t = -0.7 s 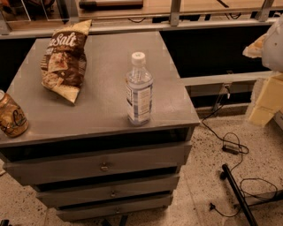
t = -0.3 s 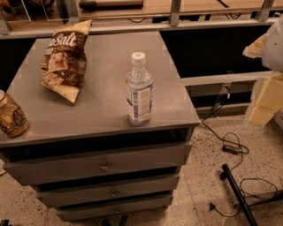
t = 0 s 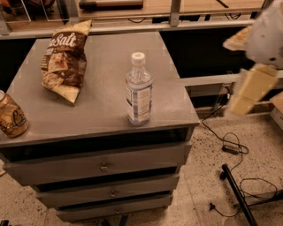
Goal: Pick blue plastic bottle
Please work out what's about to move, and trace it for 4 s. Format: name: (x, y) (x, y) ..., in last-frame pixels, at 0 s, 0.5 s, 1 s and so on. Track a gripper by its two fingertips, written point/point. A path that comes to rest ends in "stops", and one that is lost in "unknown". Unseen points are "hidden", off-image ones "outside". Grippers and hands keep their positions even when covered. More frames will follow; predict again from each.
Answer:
clear plastic bottle with blue label: (139, 90) (139, 90) (139, 90) (139, 90) (139, 90) (139, 90) (138, 85) (137, 76) (135, 67)
robot gripper: (223, 45)/(231, 115) (170, 30)/(180, 94) (139, 29)/(151, 87) (127, 34)/(140, 88) (129, 48)/(145, 100) (127, 58)/(140, 101) (124, 58)/(136, 95) (122, 52)/(133, 85) (119, 46)/(130, 74)

